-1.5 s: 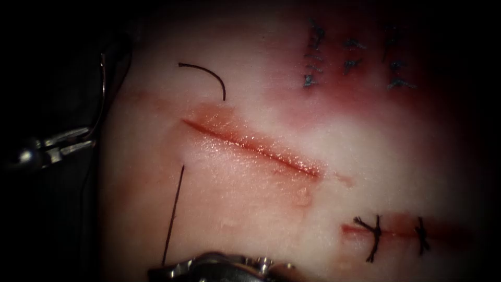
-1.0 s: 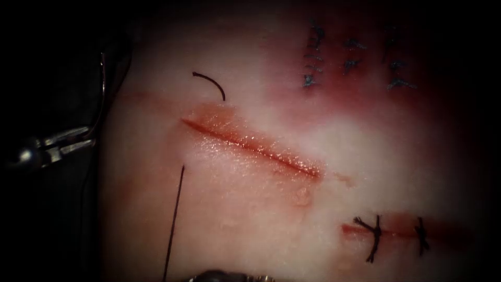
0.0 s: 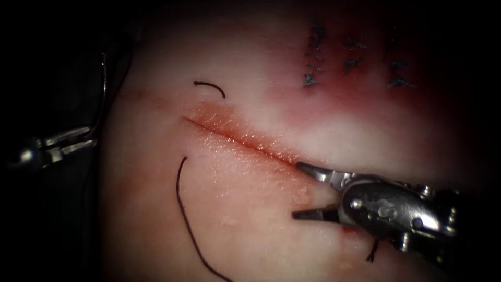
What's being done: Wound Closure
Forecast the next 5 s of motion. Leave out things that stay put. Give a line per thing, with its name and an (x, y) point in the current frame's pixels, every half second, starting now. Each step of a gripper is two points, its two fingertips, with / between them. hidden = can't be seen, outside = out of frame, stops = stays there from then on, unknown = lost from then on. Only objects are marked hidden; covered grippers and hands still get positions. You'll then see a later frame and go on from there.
curved suture needle: (103, 96) (104, 97) (106, 98) (106, 98) (106, 98) (107, 98) (107, 99) (109, 97) (113, 90) (123, 71) (169, 41)
black suture thread: (157, 184) (157, 183) (157, 182) (157, 182) (158, 181) (159, 178) (160, 176) (161, 174) (162, 173) (165, 169) (168, 166)
left gripper: (92, 129)/(96, 142) (95, 130)/(99, 143) (97, 131)/(101, 145) (98, 132)/(102, 146) (98, 132)/(102, 146) (98, 132)/(102, 146) (99, 132)/(103, 146) (99, 131)/(103, 145) (103, 125)/(107, 139) (114, 105)/(119, 119) (171, 54)/(175, 64)
right gripper: (297, 165)/(292, 215) (259, 122)/(248, 167) (220, 78)/(204, 119) (195, 74)/(186, 93) (192, 72)/(190, 79) (194, 57)/(193, 64) (194, 46)/(193, 53) (191, 41)/(190, 48) (189, 36)/(186, 44) (206, 9)/(188, 55) (271, 38)/(253, 86)

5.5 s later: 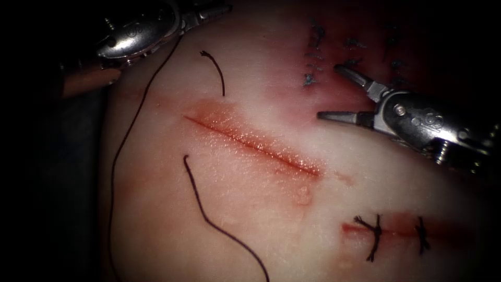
curved suture needle: (215, 12) (216, 21) (217, 31) stops
black suture thread: (172, 162) (172, 160) (172, 158) (172, 157) (172, 157) (172, 157) (172, 157) (172, 157) (172, 157) (172, 157) (164, 156)
left gripper: (227, 2)/(232, 9) (215, 11)/(221, 27) (203, 21)/(210, 46) (186, 82)/(192, 113) (167, 177)/(169, 214) (179, 223)/(179, 258) (213, 236)/(209, 265) (247, 249)/(239, 271) (274, 250)/(264, 268) (282, 250)/(278, 259) (245, 237)/(243, 244)
right gripper: (335, 67)/(317, 116) (331, 70)/(313, 119) (327, 73)/(309, 122) (325, 77)/(308, 126) (326, 81)/(309, 130) (327, 84)/(310, 133) (327, 87)/(310, 135) (327, 90)/(311, 138) (327, 93)/(311, 140) (326, 94)/(311, 142) (278, 102)/(269, 151)

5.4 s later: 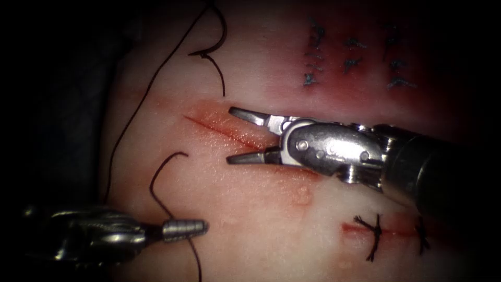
left gripper: (207, 225)/(205, 231) (209, 208)/(207, 213) (210, 209)/(208, 214) (201, 203)/(199, 213) (192, 197)/(189, 213) (183, 191)/(180, 212) (194, 222)/(191, 243) (197, 243)/(191, 261) (205, 259)/(197, 275) (176, 243)/(172, 253) (148, 225)/(147, 230)
right gripper: (229, 110)/(227, 161) (172, 132)/(175, 183) (149, 136)/(155, 186) (158, 144)/(162, 180) (166, 152)/(169, 175) (175, 161)/(176, 170) (187, 146)/(189, 156) (196, 143)/(198, 152) (196, 145)/(198, 154) (202, 152)/(204, 162) (204, 154)/(205, 163)

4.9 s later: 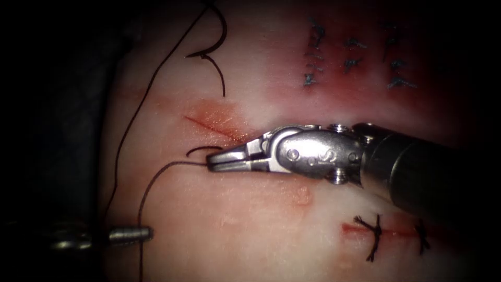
black suture thread: (153, 153) (149, 140) (145, 127) (146, 125) (153, 139) (156, 145) (155, 146) (148, 139) (141, 132) (147, 146) (148, 144)
left gripper: (153, 231)/(152, 236) (129, 200)/(129, 205) (106, 170)/(106, 174) (112, 147)/(112, 151) (151, 139)/(150, 144) (165, 136)/(164, 141) (161, 136)/(160, 140) (161, 127)/(159, 132) (160, 119)/(158, 124) (143, 118)/(141, 123) (137, 120)/(139, 139)
right gripper: (207, 158)/(208, 168) (192, 137)/(193, 145) (178, 116)/(178, 123) (158, 115)/(159, 123) (143, 109)/(142, 116) (143, 104)/(141, 126) (152, 103)/(148, 145) (139, 117)/(141, 161) (127, 132)/(134, 178) (145, 129)/(152, 178) (157, 118)/(165, 165)

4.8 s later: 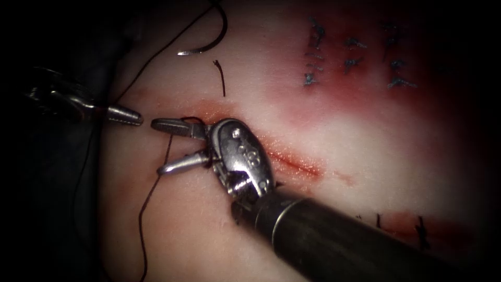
black suture thread: (147, 145) (149, 143) (149, 145) (148, 145) (148, 146) (148, 143) (148, 141) (149, 139) (146, 135) (135, 120) (141, 114)
left gripper: (142, 118)/(141, 123) (128, 125)/(135, 164) (115, 171)/(123, 203) (137, 223)/(142, 256) (161, 234)/(165, 267) (167, 231)/(169, 255) (172, 227)/(174, 244) (178, 224)/(178, 232) (157, 206)/(157, 215) (127, 135)/(127, 143) (151, 104)/(151, 112)
right gripper: (151, 124)/(158, 172) (166, 110)/(175, 156) (165, 114)/(175, 156) (162, 115)/(171, 154) (161, 117)/(169, 155) (155, 117)/(160, 145) (149, 117)/(152, 136) (143, 118)/(143, 126) (154, 94)/(147, 141) (140, 143)/(146, 190) (132, 157)/(144, 204)

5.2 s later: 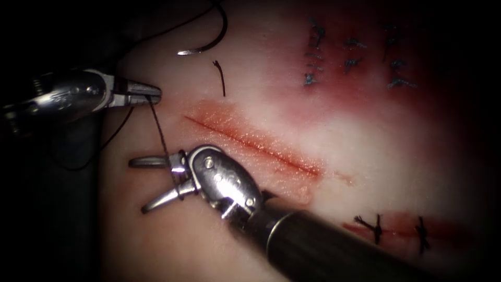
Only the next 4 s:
black suture thread: (143, 112) (150, 106) (154, 107) (158, 104) (161, 101) (162, 100) (160, 101) (151, 96) (153, 83)
left gripper: (161, 92)/(160, 99) (169, 103)/(167, 111) (176, 122)/(176, 131) (193, 112)/(192, 120) (209, 101)/(209, 109) (210, 100)/(209, 107) (200, 105)/(200, 113) (182, 81)/(182, 89) (162, 21)/(161, 29)
right gripper: (129, 162)/(142, 210) (146, 105)/(146, 155) (169, 88)/(165, 133) (192, 72)/(182, 111) (215, 57)/(198, 90) (220, 53)/(205, 76) (212, 59)/(207, 66) (194, 82)/(189, 89) (188, 128)/(182, 135)

